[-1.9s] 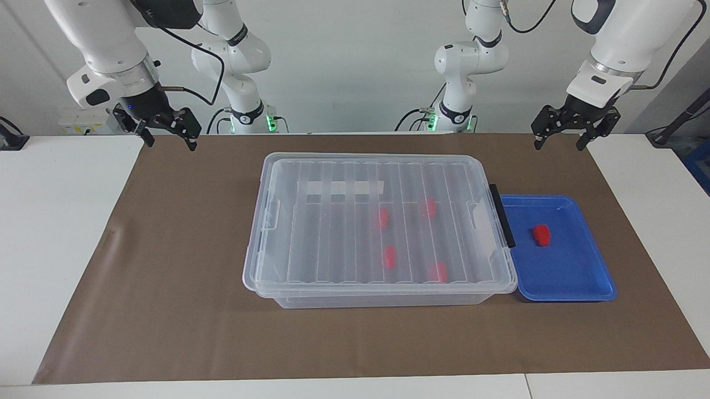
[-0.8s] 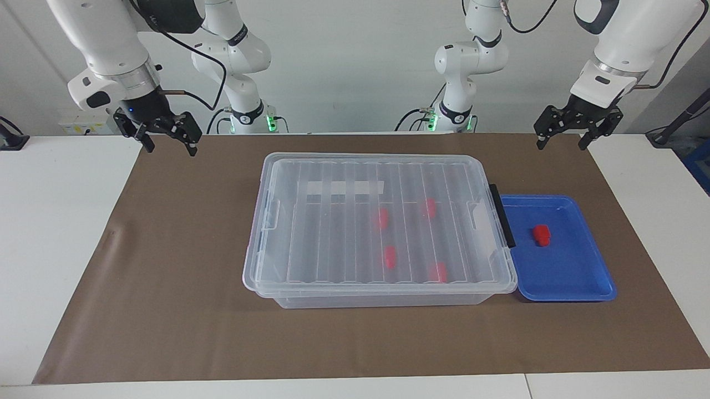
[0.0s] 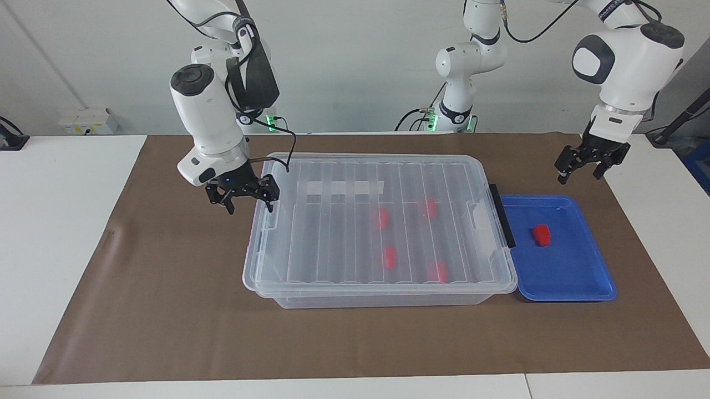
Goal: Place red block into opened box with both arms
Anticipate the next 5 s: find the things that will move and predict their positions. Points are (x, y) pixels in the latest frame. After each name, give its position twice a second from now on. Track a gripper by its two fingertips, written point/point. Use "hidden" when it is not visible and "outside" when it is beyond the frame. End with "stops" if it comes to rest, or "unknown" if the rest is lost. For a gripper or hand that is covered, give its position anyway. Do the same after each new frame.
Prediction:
clear plastic box lid: (378, 223) (378, 223) (377, 223) (365, 223) (355, 223) (332, 223) (317, 223) (306, 223) (300, 223) (290, 223) (288, 223)
red block: (541, 235) (541, 235) (541, 235) (541, 235) (541, 235) (541, 235) (541, 235) (551, 230) (551, 223) (528, 219) (489, 215)
robot's left gripper: (565, 180)/(598, 175) (559, 211)/(588, 205) (544, 223)/(572, 218) (535, 231)/(562, 226) (535, 231)/(562, 226) (526, 234)/(553, 230) (533, 235)/(544, 234) (540, 232)/(549, 231) (539, 219)/(548, 215) (508, 217)/(517, 212) (472, 214)/(480, 208)
robot's right gripper: (233, 211)/(269, 209) (236, 217)/(270, 217) (226, 221)/(261, 223) (211, 222)/(248, 225) (194, 221)/(231, 226) (179, 219)/(216, 226) (165, 218)/(202, 226) (154, 218)/(192, 226) (148, 217)/(186, 225) (138, 213)/(176, 222) (133, 207)/(172, 217)

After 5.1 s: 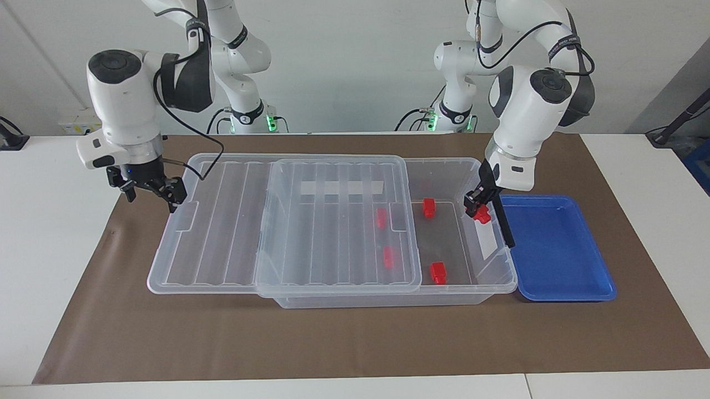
red block: (481, 214) (475, 221) (453, 233) (440, 246) stops
robot's left gripper: (472, 214)/(480, 208) (462, 224)/(470, 219) (441, 235)/(450, 230) (432, 246)/(441, 242) (432, 247)/(442, 243) (432, 248)/(444, 243) (426, 250)/(450, 237) (432, 241)/(455, 226) (444, 224)/(466, 206) (454, 219)/(475, 198) (495, 196)/(522, 178)
robot's right gripper: (133, 202)/(172, 212) (139, 154)/(178, 161) (137, 151)/(175, 158) (146, 147)/(184, 153) stops

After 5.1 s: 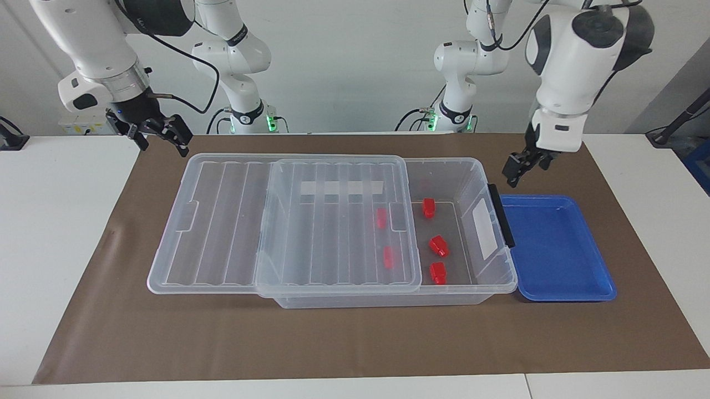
robot's left gripper: (511, 186)/(540, 169) (564, 155)/(597, 143) (556, 155)/(588, 145) (555, 156)/(588, 147) (554, 155)/(586, 149) stops
robot's right gripper: (147, 147)/(185, 153) (147, 147)/(185, 154) (147, 147)/(185, 154) (147, 148)/(185, 154) (146, 148)/(184, 154) (147, 149)/(185, 155) (147, 149)/(185, 155) (148, 149)/(186, 155) (150, 155)/(185, 159) (143, 181)/(147, 181) (145, 218)/(145, 218)

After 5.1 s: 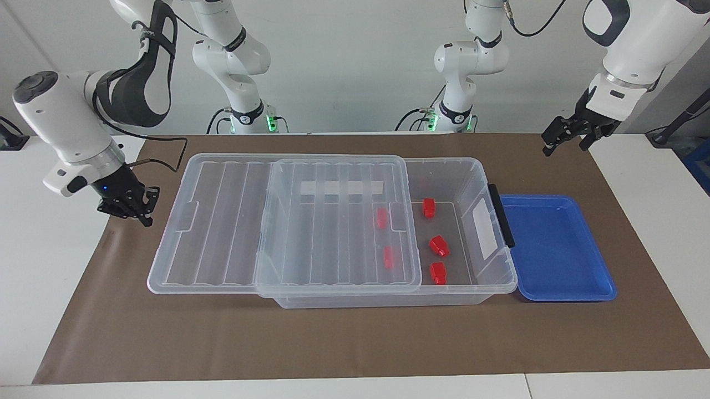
clear plastic box lid: (287, 223) (295, 223) (319, 223) (339, 223) (359, 223) (366, 223) (374, 223) stops
robot's right gripper: (148, 222)/(149, 222) (166, 231)/(166, 231) (194, 232)/(194, 232) (215, 231)/(215, 231) (236, 231)/(236, 231) (243, 230)/(243, 230) (252, 228)/(253, 228) (253, 228)/(253, 228) (253, 228)/(253, 228) (221, 222)/(238, 220) (175, 172)/(215, 174)

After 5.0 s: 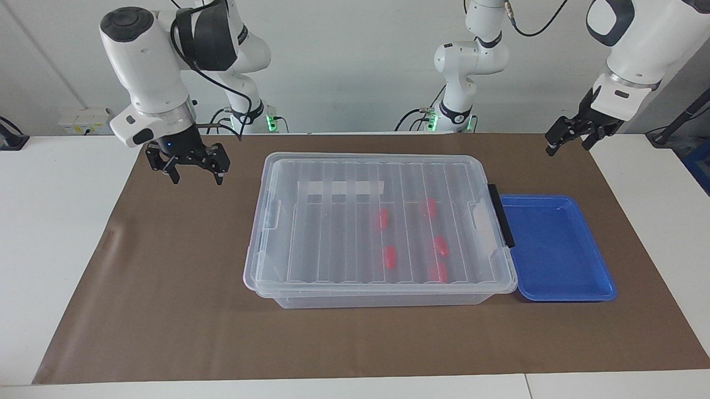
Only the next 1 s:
robot's right gripper: (174, 170)/(214, 172) (157, 150)/(197, 154) (160, 146)/(200, 148)

